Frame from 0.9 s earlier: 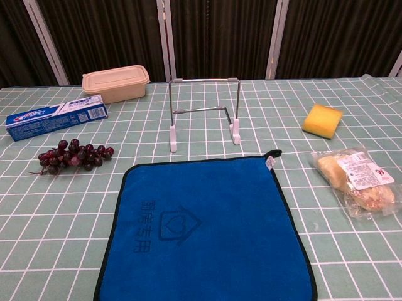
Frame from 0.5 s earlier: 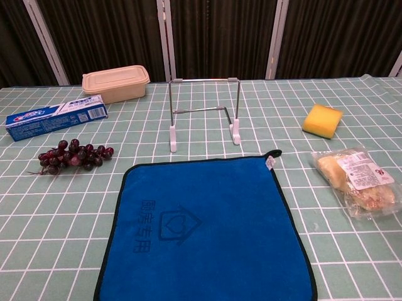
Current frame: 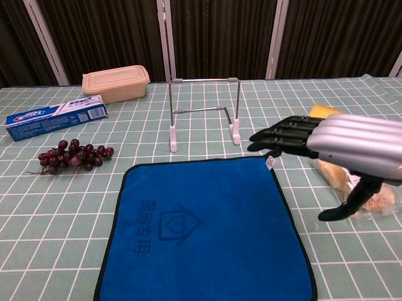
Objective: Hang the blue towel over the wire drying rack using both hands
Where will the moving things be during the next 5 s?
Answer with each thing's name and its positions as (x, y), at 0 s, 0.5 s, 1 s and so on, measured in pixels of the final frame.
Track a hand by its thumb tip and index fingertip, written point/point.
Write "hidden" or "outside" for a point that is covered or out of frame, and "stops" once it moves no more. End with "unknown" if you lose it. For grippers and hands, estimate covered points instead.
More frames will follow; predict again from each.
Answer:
left robot hand: outside outside outside outside outside (1, 218)/(50, 144) (70, 231)/(112, 190) (92, 225)/(129, 194) (109, 226)/(146, 198) (121, 227)/(154, 204) (131, 224)/(156, 209)
right robot hand: (319, 217)/(248, 149) (294, 212)/(242, 180) (302, 218)/(249, 185) (290, 222)/(239, 190) (278, 216)/(259, 209) (269, 210)/(259, 210) (265, 204)/(257, 204) (269, 203)/(259, 203) (270, 204)/(260, 204) (269, 205)/(260, 205) (267, 208)/(258, 208)

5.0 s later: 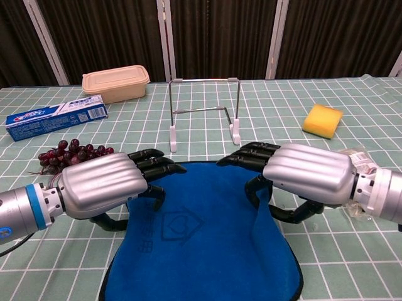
blue towel: (202, 233) (201, 233) (200, 183) (192, 91) (191, 63) (194, 46) (200, 50) (204, 69) (203, 85) (204, 94) (200, 105)
left robot hand: (131, 224)/(156, 209) (134, 213)/(146, 210) (128, 145)/(143, 136) (126, 61)/(139, 43) (132, 36)/(144, 18) (140, 19)/(151, 4) (142, 29)/(153, 13) (143, 54)/(155, 39) (138, 74)/(152, 57) (137, 87)/(151, 70) (131, 97)/(149, 48)
right robot hand: (267, 208)/(258, 208) (266, 206)/(257, 206) (262, 135)/(249, 128) (249, 33)/(233, 20) (249, 12)/(236, 3) (252, 2)/(238, 0) (258, 3)/(245, 0) (263, 25)/(251, 11) (261, 41)/(249, 26) (261, 50)/(249, 35) (265, 57)/(249, 28)

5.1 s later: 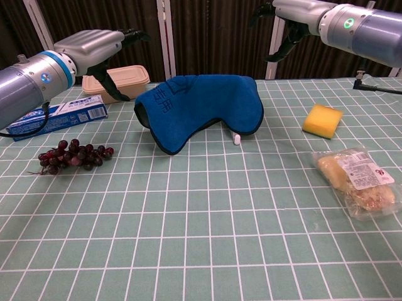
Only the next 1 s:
left robot hand: (129, 99)/(149, 40) (66, 101)/(85, 35) outside
right robot hand: (266, 60)/(249, 26) (303, 55)/(284, 13) outside

